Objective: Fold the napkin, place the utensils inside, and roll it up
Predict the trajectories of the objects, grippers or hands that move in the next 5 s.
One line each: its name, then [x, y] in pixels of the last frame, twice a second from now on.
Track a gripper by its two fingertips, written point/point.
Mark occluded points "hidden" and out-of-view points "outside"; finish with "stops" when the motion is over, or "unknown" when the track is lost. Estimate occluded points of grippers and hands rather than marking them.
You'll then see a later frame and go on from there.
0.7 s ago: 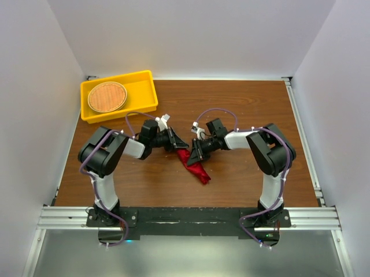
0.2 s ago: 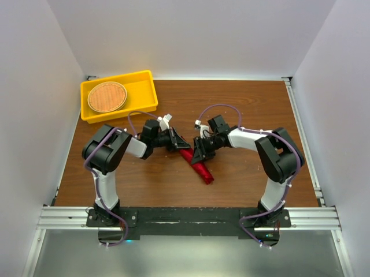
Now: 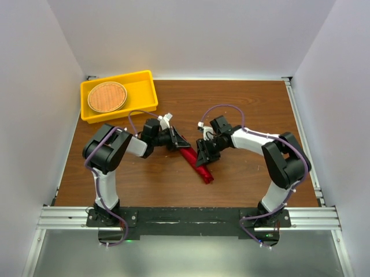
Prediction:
red rolled napkin: [194, 162] [194, 161] [194, 160] [192, 160] [187, 161] [184, 164] [188, 164] [192, 163] [191, 163] stops
robot's left gripper: [190, 145]/[190, 145] [190, 144]/[190, 144] [190, 144]/[190, 144] [190, 144]/[190, 144] [175, 136]/[176, 135] [177, 137]/[178, 136] [188, 147]/[188, 147] [189, 147]/[189, 147] [189, 147]/[189, 147] [187, 141]/[189, 139] [170, 126]/[172, 125]
robot's right gripper: [196, 166]/[202, 165] [207, 176]/[213, 175] [187, 165]/[199, 156] [191, 162]/[198, 156] [189, 159]/[190, 158] [181, 165]/[181, 165] [187, 164]/[187, 164] [191, 162]/[196, 162] [192, 172]/[200, 169] [195, 170]/[206, 166] [186, 157]/[198, 152]

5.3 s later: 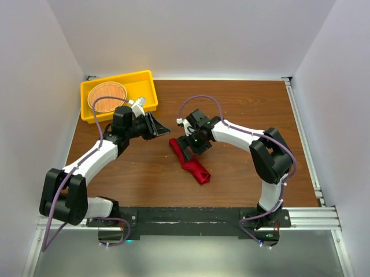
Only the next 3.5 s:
red rolled napkin: [190, 161] [190, 161] [190, 158] [197, 151] [232, 130] [250, 126] stops
robot's left gripper: [166, 132]/[169, 131] [166, 137]/[168, 136] [164, 136]/[166, 135] [164, 137]/[166, 136] [167, 139]/[169, 138] [167, 142]/[169, 141] [165, 144]/[167, 143] [161, 131]/[163, 130]
robot's right gripper: [185, 161]/[198, 154] [183, 167]/[195, 157] [185, 163]/[192, 157] [193, 152]/[199, 149] [240, 128]/[247, 129] [242, 126]/[256, 127] [243, 120]/[261, 121] [226, 128]/[248, 125]

